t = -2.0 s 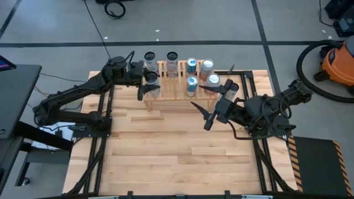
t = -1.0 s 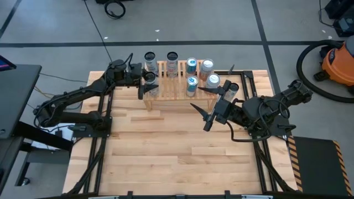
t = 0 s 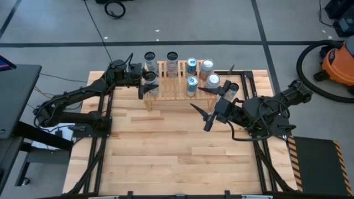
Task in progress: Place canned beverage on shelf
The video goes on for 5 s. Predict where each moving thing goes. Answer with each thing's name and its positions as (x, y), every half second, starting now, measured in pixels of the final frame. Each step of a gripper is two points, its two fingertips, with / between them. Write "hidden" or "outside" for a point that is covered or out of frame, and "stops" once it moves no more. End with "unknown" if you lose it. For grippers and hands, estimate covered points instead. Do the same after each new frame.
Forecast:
robot's left gripper: (158, 76)/(159, 86) (158, 74)/(159, 85) (156, 68)/(157, 79) (147, 74)/(144, 86) (149, 104)/(139, 116) (151, 114)/(142, 125) (152, 115)/(142, 126) (151, 117)/(142, 128) stops
robot's right gripper: (191, 104)/(198, 88) (191, 106)/(197, 90) (190, 107)/(197, 91) (196, 104)/(202, 90) (210, 91)/(219, 79) (223, 76)/(233, 67) (229, 67)/(241, 58) (226, 77)/(239, 70) (229, 81)/(242, 76) (232, 87)/(245, 83) (227, 90)/(240, 87)

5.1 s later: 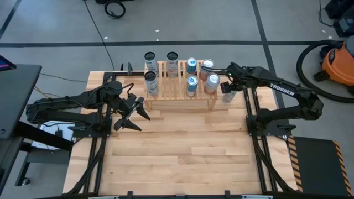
slim white can with black top: (231, 93) (231, 93) (231, 92) (233, 89) (238, 85) (231, 96) (222, 108) (206, 112) (195, 115) (185, 106) (178, 92)
robot's left gripper: (150, 120)/(142, 130) (150, 120)/(142, 130) (150, 120)/(142, 130) (150, 120)/(142, 130) (150, 119)/(142, 129) (152, 115)/(145, 125) (153, 113)/(146, 123) (153, 112)/(147, 123) (153, 112)/(147, 123) (154, 109)/(150, 119) (154, 108)/(150, 119)
robot's right gripper: (226, 88)/(238, 86) (227, 90)/(239, 87) (229, 90)/(237, 87) (232, 85)/(241, 82) (239, 82)/(247, 78) (233, 92)/(240, 87) (225, 104)/(231, 98) (207, 111)/(211, 103) (197, 116)/(200, 108) (188, 106)/(190, 96) (181, 94)/(183, 83)

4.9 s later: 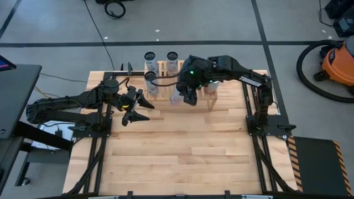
slim white can with black top: (179, 93) (176, 88) (174, 82) (174, 81) stops
robot's right gripper: (181, 96)/(183, 85) (178, 86)/(180, 76) (177, 85)/(178, 75) (177, 85)/(179, 74) (176, 83)/(177, 71) (175, 83)/(177, 72) (175, 84)/(177, 72) (175, 83)/(177, 72) (174, 84)/(176, 71) (174, 80)/(177, 67) (172, 77)/(176, 64)

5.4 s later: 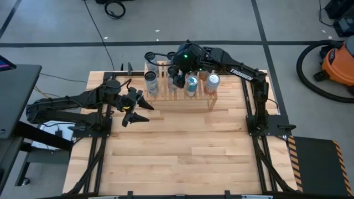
robot's right gripper: (170, 77)/(175, 65) (173, 76)/(176, 66) (174, 78)/(176, 69) (173, 76)/(175, 65) (174, 71)/(178, 59) (171, 71)/(179, 61) (170, 76)/(178, 67) (170, 77)/(177, 68) (171, 81)/(175, 72) (173, 84)/(173, 74) (172, 84)/(173, 74)

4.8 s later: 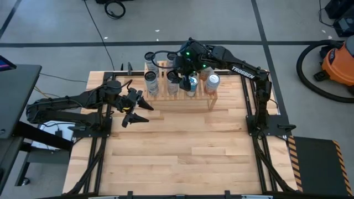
robot's left gripper: (153, 110)/(149, 121) (153, 110)/(149, 121) (154, 110)/(149, 121) (153, 110)/(149, 120) (137, 104)/(133, 116) (131, 99)/(131, 111) (133, 102)/(133, 113) (137, 104)/(137, 116) (140, 108)/(140, 119) (140, 108)/(141, 119) (138, 102)/(141, 113)
robot's right gripper: (173, 84)/(173, 74) (172, 84)/(172, 73) (173, 83)/(173, 71) (171, 79)/(172, 66) (187, 83)/(186, 68) (213, 96)/(207, 79) (216, 111)/(210, 95) (216, 129)/(209, 115) (213, 133)/(206, 120) stops

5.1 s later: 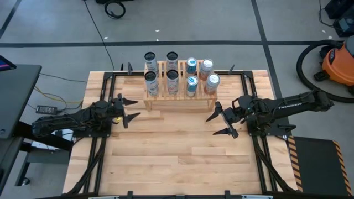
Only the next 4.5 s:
robot's right gripper: (213, 134)/(206, 122) (215, 137)/(207, 125) (213, 136)/(207, 124) (214, 137)/(209, 126) (215, 138)/(210, 127) (215, 138)/(210, 127) (218, 134)/(212, 122) (220, 123)/(216, 110) (225, 117)/(221, 104) (228, 116)/(225, 103)

